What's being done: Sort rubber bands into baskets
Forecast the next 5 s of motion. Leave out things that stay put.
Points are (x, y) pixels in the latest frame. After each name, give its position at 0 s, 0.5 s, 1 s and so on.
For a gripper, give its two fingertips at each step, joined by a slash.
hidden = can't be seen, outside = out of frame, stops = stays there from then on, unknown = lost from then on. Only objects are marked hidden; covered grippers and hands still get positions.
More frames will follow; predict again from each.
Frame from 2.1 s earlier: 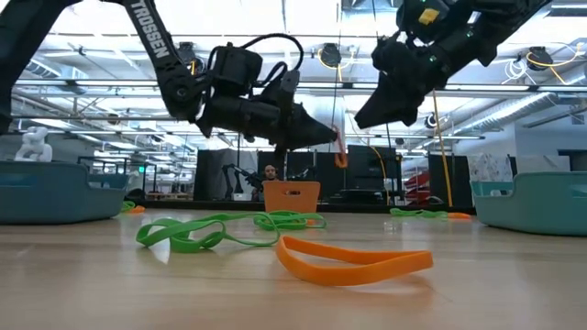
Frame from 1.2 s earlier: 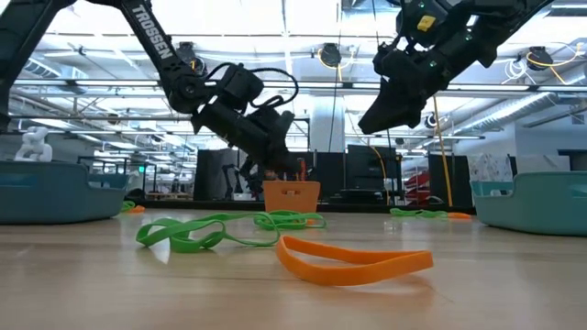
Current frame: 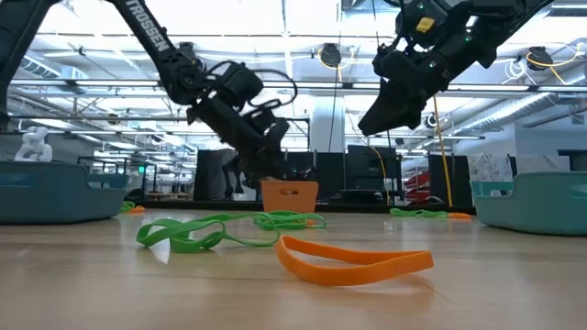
orange rubber band: (297, 221) (297, 221) (297, 221) (297, 221) (296, 202) (293, 172) (290, 165) (288, 174) (286, 183) hidden hidden
robot's left gripper: (283, 177)/(291, 174) (303, 132)/(305, 126) (293, 181)/(290, 183) (282, 218)/(280, 223) (277, 223)/(276, 223) (287, 168)/(287, 168) (285, 145)/(285, 145) (287, 167)/(287, 167) (284, 171)/(286, 175) (276, 151)/(276, 150) (151, 121)/(140, 102)
robot's right gripper: (359, 127)/(362, 133) (359, 120)/(359, 127) (371, 100)/(365, 110) (373, 99)/(367, 109) (373, 99)/(366, 109) (374, 100)/(366, 109) (370, 103)/(364, 111) stops

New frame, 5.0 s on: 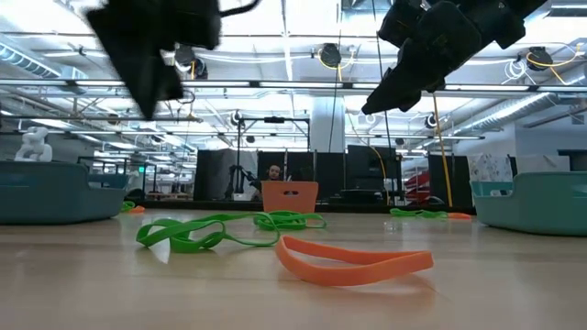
orange rubber band: hidden hidden hidden hidden hidden (235, 121) (261, 138) (288, 154) hidden hidden hidden
robot's left gripper: (151, 121)/(140, 102) outside outside outside outside (193, 95)/(193, 95) (270, 122)/(270, 122) (289, 167)/(289, 167) (289, 179)/(290, 179) (295, 167)/(298, 166) (303, 148)/(299, 143)
robot's right gripper: (368, 102)/(363, 110) (365, 88)/(359, 98) (369, 69)/(361, 82) (369, 66)/(361, 80) (369, 67)/(361, 80) (381, 86)/(372, 97) (400, 111)/(389, 119) (380, 130)/(377, 128) (376, 134)/(375, 131) stops

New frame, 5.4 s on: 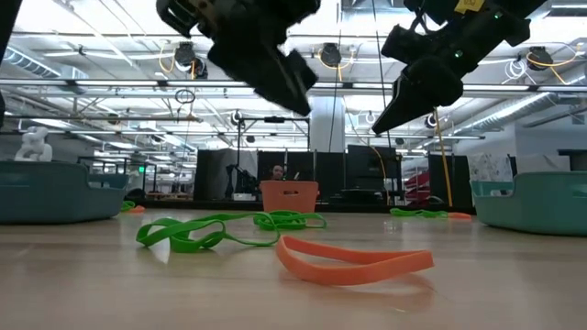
orange rubber band: (353, 261) (353, 261) (353, 261) (345, 224) (337, 186) (329, 148) (293, 163) (289, 165) (289, 176) hidden hidden
robot's left gripper: (305, 116)/(290, 105) (357, 133)/(332, 118) (336, 230)/(315, 235) (314, 269)/(291, 276) (303, 260)/(303, 261) (324, 130)/(324, 130) (295, 151)/(295, 151) (285, 155)/(285, 155) (289, 167)/(289, 167) (286, 166)/(287, 167) (238, 146)/(239, 147)
robot's right gripper: (374, 131)/(373, 130) (379, 132)/(378, 135) (384, 127)/(382, 132) (386, 126)/(383, 131) (416, 87)/(398, 101) (394, 66)/(377, 78) (357, 108)/(357, 108) (335, 142)/(338, 139) (339, 152)/(345, 149) (341, 154)/(346, 151) (335, 152)/(339, 149)

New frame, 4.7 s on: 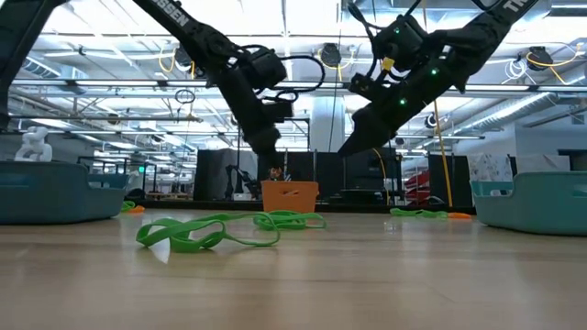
orange rubber band: (135, 210) (135, 210) (135, 210) (135, 210) (135, 210) (135, 210) (160, 200) (238, 152) (290, 162) (297, 172) (292, 175)
robot's left gripper: (277, 164)/(279, 167) (208, 152)/(210, 152) (149, 184)/(154, 185) (133, 202)/(139, 204) (135, 206)/(141, 208) (138, 210)/(141, 211) (170, 189)/(170, 189) (243, 138)/(243, 138) (289, 146)/(289, 146) (299, 161)/(299, 161) (288, 169)/(292, 167)
robot's right gripper: (339, 154)/(343, 151) (333, 149)/(336, 147) (332, 149)/(335, 147) (331, 149)/(334, 148) (330, 149)/(333, 148) (330, 146)/(332, 146) (329, 141)/(331, 142) (329, 141)/(331, 141) (359, 138)/(362, 135) (404, 156)/(407, 149) (425, 165)/(427, 162)

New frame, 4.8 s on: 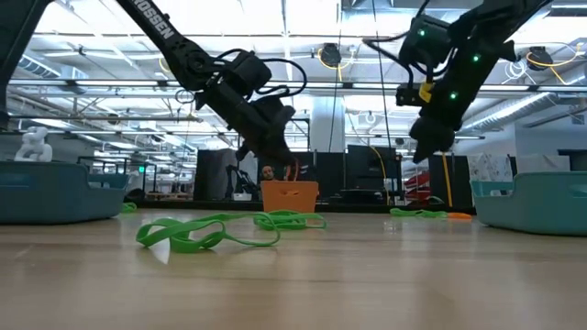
orange rubber band: (457, 215) (457, 215) (457, 215) (457, 215) (455, 212) (413, 162) (393, 138) (380, 124) (372, 115) (370, 117) (346, 139)
robot's left gripper: (293, 165)/(295, 164) (283, 169)/(290, 166) (281, 137)/(287, 133) (276, 141)/(282, 137) (277, 141)/(282, 137) (316, 114)/(319, 105) (337, 122)/(341, 111) (350, 113)/(354, 100) (356, 112)/(360, 99) (357, 111)/(359, 106) (347, 119)/(347, 119)
robot's right gripper: (414, 161)/(418, 155) (444, 176)/(444, 176) (458, 198)/(465, 194) (457, 217)/(465, 213) (462, 213)/(462, 213) (420, 160)/(420, 160) (381, 119)/(381, 119) (378, 115)/(378, 115) (374, 107)/(374, 107) stops

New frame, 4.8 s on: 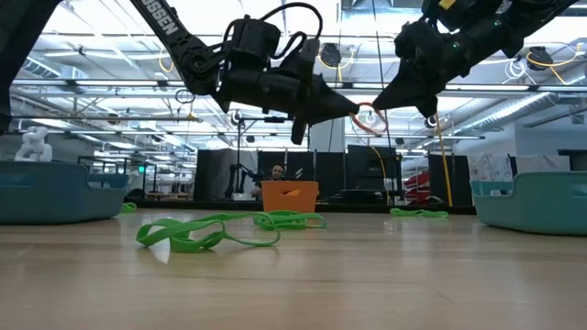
orange rubber band: (369, 119) (312, 168) (288, 181) (287, 184) hidden hidden hidden hidden hidden hidden hidden
orange rubber band: hidden hidden hidden hidden hidden hidden hidden hidden hidden (557, 175) (416, 86)
robot's left gripper: (357, 109)/(358, 109) (311, 155)/(311, 155) (281, 177)/(282, 177) (284, 178)/(287, 178) (277, 162)/(284, 162) (313, 130)/(316, 127) (317, 126)/(319, 124) (317, 127)/(319, 124) (317, 127)/(319, 124) (348, 94)/(344, 86) (384, 73)/(380, 59)
robot's right gripper: (373, 106)/(374, 107) (384, 118)/(385, 123) (383, 121)/(384, 125) (382, 135)/(383, 139) (391, 102)/(389, 111) outside outside outside outside (578, 150)/(578, 150) (430, 72)/(430, 72)

